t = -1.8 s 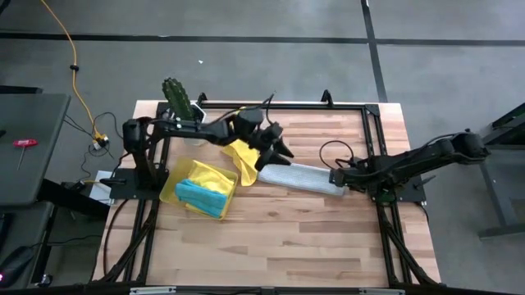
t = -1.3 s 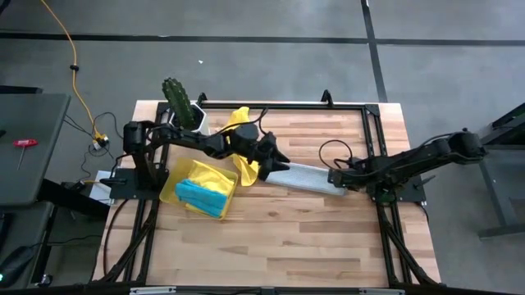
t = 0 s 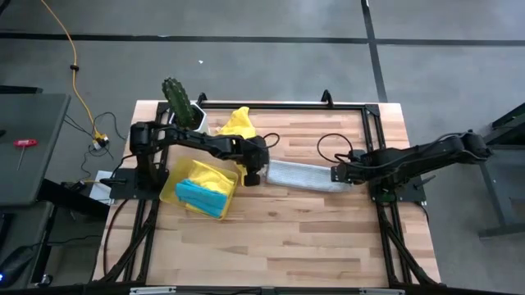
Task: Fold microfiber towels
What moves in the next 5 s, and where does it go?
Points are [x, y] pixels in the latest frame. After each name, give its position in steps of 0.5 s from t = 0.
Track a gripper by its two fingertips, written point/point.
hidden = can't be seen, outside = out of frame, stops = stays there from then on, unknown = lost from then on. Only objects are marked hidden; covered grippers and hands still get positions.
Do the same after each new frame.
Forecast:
light grey towel: [308, 176] [306, 176] [299, 175] [290, 174] [290, 175] [290, 175] [290, 175] [290, 175] [290, 175] [290, 174] [285, 175]
robot's left gripper: [263, 167]/[263, 167] [267, 175]/[267, 175] [269, 176]/[269, 176] [269, 177]/[269, 177] [269, 177]/[269, 177] [267, 170]/[267, 170] [272, 153]/[272, 153] [279, 168]/[279, 168] [282, 180]/[280, 189] [279, 177]/[277, 188] [277, 175]/[277, 176]
robot's right gripper: [345, 178]/[345, 178] [342, 176]/[342, 176] [315, 177]/[315, 177] [287, 170]/[287, 170] [280, 171]/[281, 171] [282, 162]/[290, 163] [309, 176]/[318, 176] [308, 171]/[316, 171] [317, 162]/[325, 163] stops

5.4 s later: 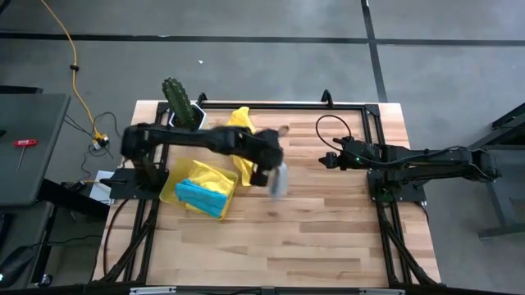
light grey towel: [277, 177] [227, 157] [238, 144] [226, 169] [223, 171] [221, 173] [219, 174] [219, 174] [219, 174] [216, 175] [213, 176]
robot's left gripper: [279, 165]/[279, 166] [225, 145]/[225, 145] [225, 140]/[225, 140] [216, 168]/[216, 168] [203, 172]/[203, 172] [200, 184]/[200, 184] [202, 180]/[198, 185] [215, 164]/[214, 177] [213, 188]/[213, 188] [232, 201]/[232, 201] [241, 188]/[241, 188]
robot's right gripper: [319, 160]/[327, 160] [319, 160]/[326, 160] [319, 159]/[327, 160] [319, 159]/[327, 160] [319, 158]/[327, 160] [319, 159]/[327, 160] [319, 161]/[326, 163] [307, 170]/[312, 167] [295, 166]/[295, 165] stops

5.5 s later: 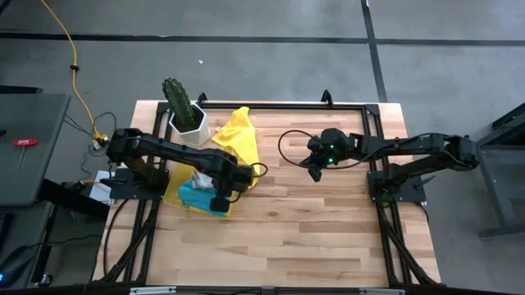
light grey towel: [210, 178] [213, 177] [217, 177] [221, 175] [228, 171] [229, 170] [229, 169] [225, 171] [222, 173] [219, 175] [216, 177]
yellow plastic bin: [201, 188] [207, 189] [212, 189] stops
folded teal towel: [203, 198] [210, 199] [217, 200] stops
robot's left gripper: [227, 194]/[227, 194] [235, 200]/[235, 201] [248, 188]/[248, 188] [224, 179]/[224, 180] [209, 179]/[210, 191] [209, 177]/[210, 191] [210, 174]/[210, 175] [204, 173]/[204, 173] [201, 180]/[201, 180] [195, 186]/[195, 187] [197, 190]/[194, 196]

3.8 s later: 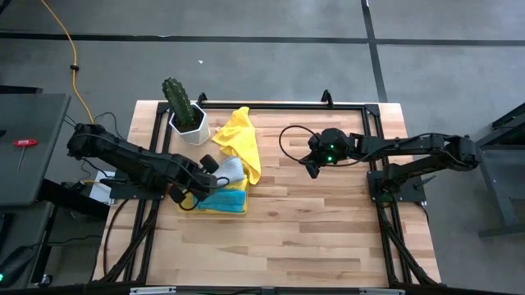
loose yellow towel: [240, 145] [240, 145] [240, 145] [240, 145] [240, 146] [241, 146] [246, 150] [269, 138] [298, 165] [306, 187] [306, 187]
robot's left gripper: [202, 180]/[202, 180] [199, 181]/[199, 181] [198, 189]/[195, 192] [215, 173]/[212, 182] [233, 142]/[235, 149] [230, 138]/[230, 145] [234, 145]/[234, 146] [262, 122]/[262, 122] [299, 162]/[299, 162] [304, 178]/[304, 183] [286, 179]/[284, 187]
robot's right gripper: [299, 162]/[299, 162] [299, 162]/[299, 162] [299, 162]/[299, 162] [299, 161]/[299, 161] [299, 159]/[299, 159] [300, 156]/[300, 156] [300, 156]/[300, 156] [304, 144]/[304, 144] [321, 127]/[321, 127] [323, 130]/[323, 130] [324, 131]/[324, 131]

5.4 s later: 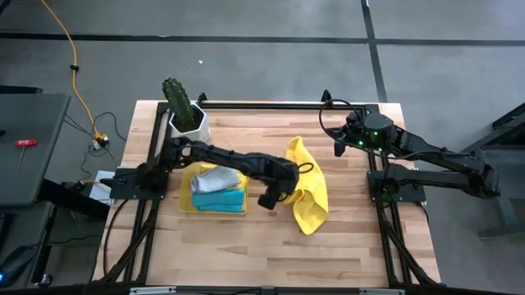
loose yellow towel: [306, 187] [299, 175] [291, 164] [287, 157] [285, 155] [285, 155] [286, 155] [286, 155] [288, 151] [289, 145] [297, 121]
robot's left gripper: [284, 186]/[281, 193] [283, 184]/[281, 189] [294, 142]/[294, 143] [287, 109]/[287, 109] [281, 110]/[281, 110] [279, 111]/[279, 111] [281, 113]/[281, 113] [281, 113]/[281, 113] [279, 113]/[279, 113] [268, 106]/[268, 106] [263, 90]/[263, 90]
robot's right gripper: [325, 131]/[325, 131] [325, 131]/[325, 131] [323, 130]/[323, 130] [318, 142]/[318, 142] [293, 174]/[294, 167] [267, 179]/[269, 171] [259, 183]/[260, 174] [262, 180]/[264, 172] [269, 175]/[269, 175] [308, 143]/[308, 143] [343, 98]/[343, 98]

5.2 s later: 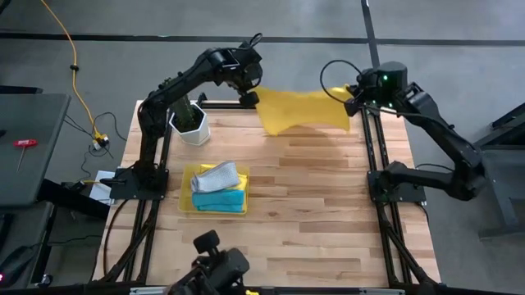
loose yellow towel: [301, 109] [302, 93] [299, 96] [302, 117] [295, 143] [295, 146] [295, 149] [293, 144] [283, 106] [280, 100] [285, 124]
robot's left gripper: [249, 87]/[249, 87] [241, 68]/[241, 68] [238, 72]/[238, 72] [255, 119]/[255, 119] [253, 167]/[253, 167] [253, 186]/[253, 186] [253, 166]/[253, 166] [254, 133]/[254, 133] [223, 61]/[223, 61] [232, 102]/[232, 102] [236, 157]/[236, 157]
robot's right gripper: [346, 90]/[346, 90] [351, 76]/[351, 76] [345, 79]/[345, 79] [341, 100]/[341, 100] [338, 135]/[338, 135] [335, 161]/[335, 161] [337, 164]/[337, 164] [334, 128]/[334, 128] [328, 66]/[328, 66] [319, 106]/[319, 106] [327, 150]/[327, 150]

